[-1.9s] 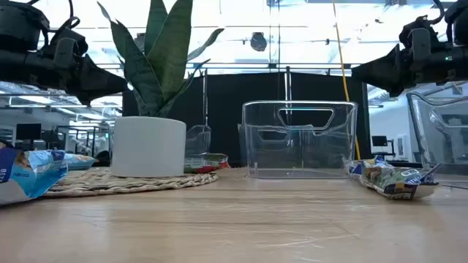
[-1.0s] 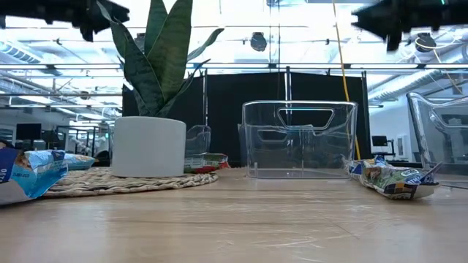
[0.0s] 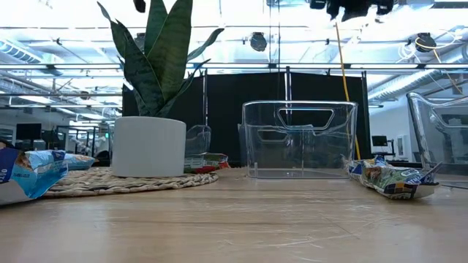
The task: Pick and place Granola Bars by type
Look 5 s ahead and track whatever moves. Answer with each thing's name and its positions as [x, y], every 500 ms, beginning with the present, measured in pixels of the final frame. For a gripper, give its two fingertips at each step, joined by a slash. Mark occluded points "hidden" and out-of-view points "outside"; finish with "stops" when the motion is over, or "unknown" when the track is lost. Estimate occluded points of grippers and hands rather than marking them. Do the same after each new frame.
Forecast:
blue and green granola bar: hidden hidden hidden hidden hidden hidden hidden hidden hidden [300, 91] [296, 107]
robot's left gripper: outside outside outside outside outside outside outside outside outside [188, 14]/[187, 2] [132, 13]/outside
robot's right gripper: [336, 18]/[345, 19] [336, 12]/[346, 8] [307, 36]/[319, 30] [287, 50]/[298, 50] [339, 100]/[353, 100] [357, 136]/[374, 136] [353, 150]/[370, 152] [352, 161]/[364, 162] [329, 106]/[330, 106] [308, 82]/[309, 83] [309, 97]/[309, 98]

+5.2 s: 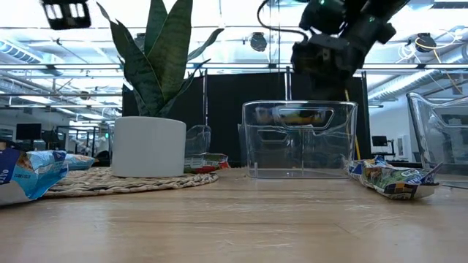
blue and green granola bar: [294, 115] [296, 135] [297, 154] [298, 165] stops
bright blue granola bar: [26, 175] [26, 175] [26, 175] [26, 175] [26, 175] [26, 175] [27, 174] [42, 166] [125, 34] hidden [192, 1]
robot's left gripper: outside outside [24, 1]/outside [86, 86]/[114, 68] [35, 120]/[71, 108] [35, 131]/[101, 108] [39, 169]/[110, 143] [82, 151]/[93, 146] outside outside outside
robot's right gripper: [305, 109]/[305, 109] [306, 115]/[306, 121] [280, 69]/[279, 81] [283, 50]/[281, 62] [282, 50]/[281, 62] [282, 51]/[281, 62] [283, 52]/[282, 63] [281, 50]/[281, 61] [273, 47]/[277, 59] [250, 4]/[253, 23] outside

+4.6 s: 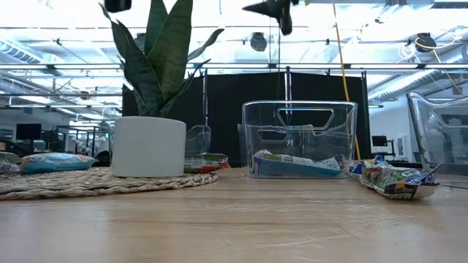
bright blue granola bar: hidden [192, 1] [208, 2] [228, 3] hidden [281, 81] [285, 112] [291, 147] [295, 159] stops
robot's left gripper: outside outside [235, 2]/outside [247, 3]/outside outside [210, 25]/outside [189, 10]/outside [189, 3]/outside [189, 0]/outside [184, 1]/outside [181, 5]/outside
robot's right gripper: outside/[250, 8] outside outside/[241, 5] outside/[241, 7] outside [267, 28]/[268, 29] [273, 111]/[273, 112] [277, 127]/[280, 131] [290, 76]/[284, 86] [315, 26]/[289, 26] [396, 72]/[339, 74]

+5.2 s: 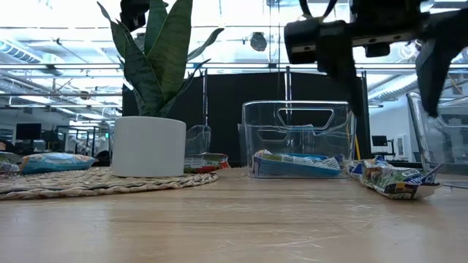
green and white granola bar: [398, 182] [398, 182] [398, 182] [398, 182] [398, 182] [398, 182] [398, 182] [398, 182] [400, 182] [405, 181] [393, 153]
robot's left gripper: [181, 5]/outside [181, 5]/outside [181, 4]/outside [179, 4]/outside outside outside outside outside outside outside outside
robot's right gripper: [410, 96]/[355, 99] [392, 89]/[342, 90] [336, 114]/[302, 114] [285, 95]/[307, 105] [298, 95]/[338, 102] [315, 108]/[349, 112] [332, 110]/[366, 111] [332, 131]/[368, 131] [371, 136]/[407, 134] [394, 159]/[429, 154] [400, 150]/[404, 149]

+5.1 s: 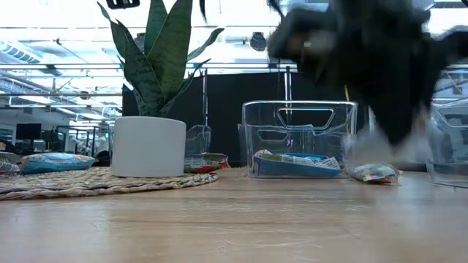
green and white granola bar: [388, 145] [297, 80] [292, 128] [309, 150] [314, 153] stops
orange and teal granola bar: [377, 168] [377, 168] [377, 168] [379, 168] [380, 168] [380, 168] [380, 168] [380, 168] [380, 140] [425, 103] hidden
robot's left gripper: outside outside outside [179, 1]/outside outside outside [168, 1]/outside [169, 4]/outside [170, 3]/outside outside outside
robot's right gripper: [398, 123]/[401, 123] [322, 42]/[323, 42] [310, 124]/[310, 124] [327, 133]/[332, 137] [311, 59]/[317, 73] [368, 88]/[354, 92] [379, 145]/[360, 143] [382, 156]/[363, 155] [381, 136]/[380, 136] [453, 35]/[452, 35] outside

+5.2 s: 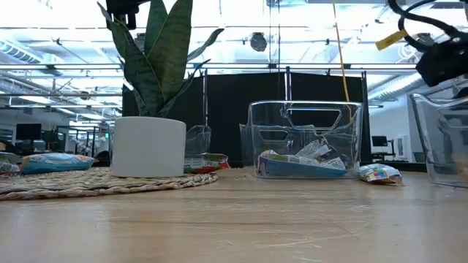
blue and green granola bar: [301, 166] [301, 166] [301, 166] [300, 166] [298, 166] [282, 166] [277, 166] stops
bright blue granola bar: [299, 163] [299, 163] [299, 163] [298, 163] [296, 163] [281, 163] [276, 163] stops
green and white granola bar: [314, 153] [314, 153] [314, 153] [314, 153] [313, 153] [302, 153] [298, 153] stops
multicolored granola bar: [380, 174] [380, 174] [380, 174] [380, 174] [380, 174] [377, 173] [380, 157] [405, 93] [446, 3] hidden hidden
clear plastic bin: [306, 140] [306, 140] [306, 140] [304, 140] [303, 140] [286, 140] [280, 140] stops
robot's left gripper: outside outside outside [169, 1]/outside [170, 3]/outside [170, 5]/outside [170, 5]/outside [170, 5]/outside [108, 38]/[122, 12] [72, 62]/[93, 49] [58, 100]/[86, 90]
robot's right gripper: outside outside [393, 91]/[376, 92] [387, 132]/[365, 132] [388, 147]/[361, 146] [381, 157]/[354, 156] [370, 154]/[369, 154] [394, 73]/[394, 73] outside outside outside

